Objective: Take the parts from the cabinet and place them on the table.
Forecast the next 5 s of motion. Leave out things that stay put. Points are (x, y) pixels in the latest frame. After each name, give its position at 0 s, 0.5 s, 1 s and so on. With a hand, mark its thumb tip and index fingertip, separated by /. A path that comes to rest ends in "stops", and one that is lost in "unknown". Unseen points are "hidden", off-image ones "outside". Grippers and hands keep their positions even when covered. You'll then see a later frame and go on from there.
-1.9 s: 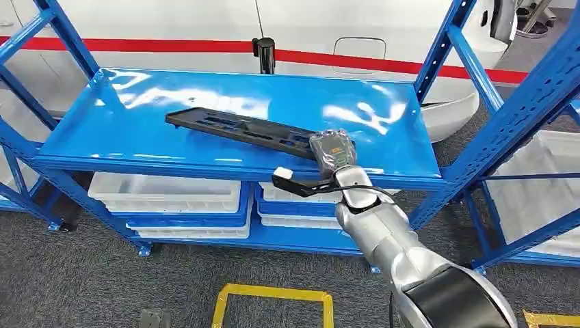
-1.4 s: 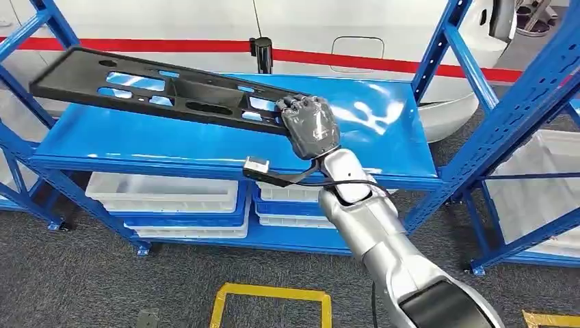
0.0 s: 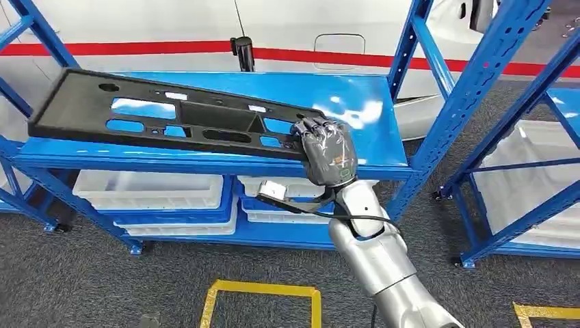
long black plastic panel: (186, 116) (183, 113) (181, 111) (184, 112) (190, 109) (198, 111) (188, 107) (188, 103) stops
right robot hand: (305, 152)/(293, 131) (304, 149)/(292, 128) (304, 147)/(291, 125) (306, 147)/(294, 124) (310, 146)/(298, 124) (314, 149)/(302, 127) (309, 143)/(298, 121) (312, 140)/(300, 118) (311, 137)/(299, 115) stops

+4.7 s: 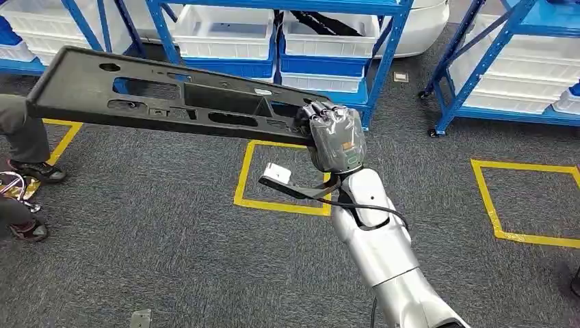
long black plastic panel: (186, 97) (186, 103) (192, 99) (188, 105) (159, 111) (147, 108) (142, 108) (138, 106) (149, 112) (160, 115) (164, 123)
right robot hand: (309, 137)/(297, 115) (306, 138)/(295, 116) (314, 136)/(304, 113) (309, 138)/(298, 116) (287, 141)/(275, 121) (277, 137)/(266, 115) (272, 136)/(260, 115) (268, 137)/(256, 115) (275, 140)/(263, 119) (282, 144)/(270, 122) (283, 149)/(272, 128)

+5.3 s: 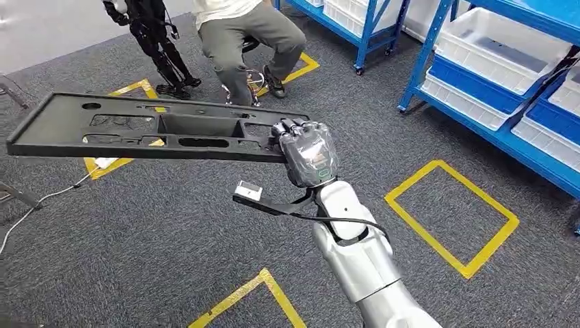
long black plastic panel: (167, 128) (159, 126) (158, 134) (165, 136) (174, 143) (159, 140) (164, 143) (168, 146) (174, 145) (179, 140) (185, 135)
right robot hand: (285, 152)/(273, 131) (280, 152)/(267, 132) (280, 156)/(267, 135) (283, 161)/(270, 141) (289, 166)/(276, 146) (280, 162)/(267, 142) (283, 165)/(271, 145) (287, 167)/(274, 148) (291, 166)/(279, 146) (295, 162)/(284, 142) (300, 158)/(289, 138)

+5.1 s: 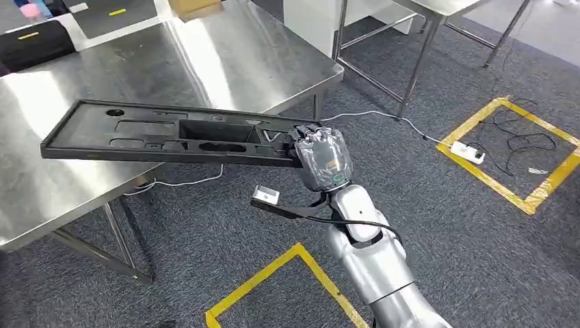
long black plastic panel: (186, 134) (185, 136) (182, 136) (178, 132) (223, 108) (328, 51) (395, 49) (410, 58) (411, 66) (411, 73) (409, 81)
right robot hand: (301, 157)/(290, 137) (299, 158)/(288, 138) (297, 158)/(285, 139) (295, 155)/(283, 136) (325, 138)/(316, 119) (402, 95)/(398, 75) (452, 104)/(454, 83) (466, 114)/(470, 93) (465, 120)/(470, 98) (465, 125)/(469, 104) (463, 130)/(467, 110)

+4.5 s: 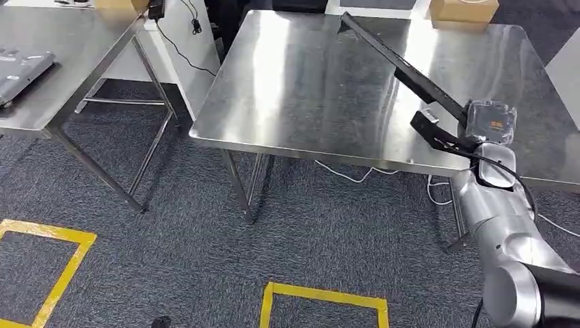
long black plastic panel: (411, 73) (409, 81) (406, 88) (411, 90) (416, 92) (421, 93) (421, 127) (422, 139) (427, 141) (428, 142) (431, 138)
right robot hand: (465, 125)/(469, 104) (463, 130)/(467, 110) (460, 136)/(464, 116) (465, 138)/(469, 117) (469, 140)/(474, 119) (474, 141)/(478, 121) (477, 155)/(491, 109) (477, 182)/(512, 150) (510, 161)/(538, 125) (519, 151)/(545, 117) (517, 149)/(542, 115)

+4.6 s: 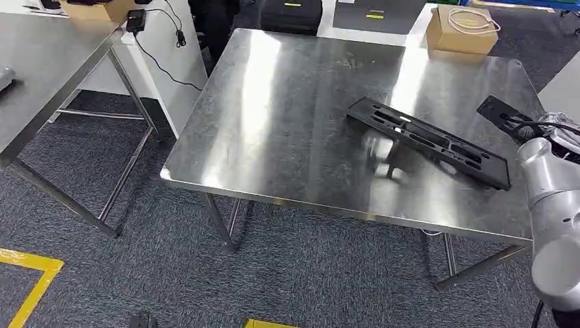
long black plastic panel: (428, 142) (432, 137) (436, 131) (437, 115) (441, 101) (434, 84) (428, 72) (412, 48) (404, 40) (396, 32) (400, 24)
right robot hand: (520, 150)/(546, 116) (517, 149)/(541, 115) (513, 148)/(537, 113) (508, 149)/(531, 116) (509, 153)/(532, 123) (508, 165)/(534, 138) (503, 182)/(526, 161) (450, 264)/(467, 243) (430, 305)/(446, 285) outside outside

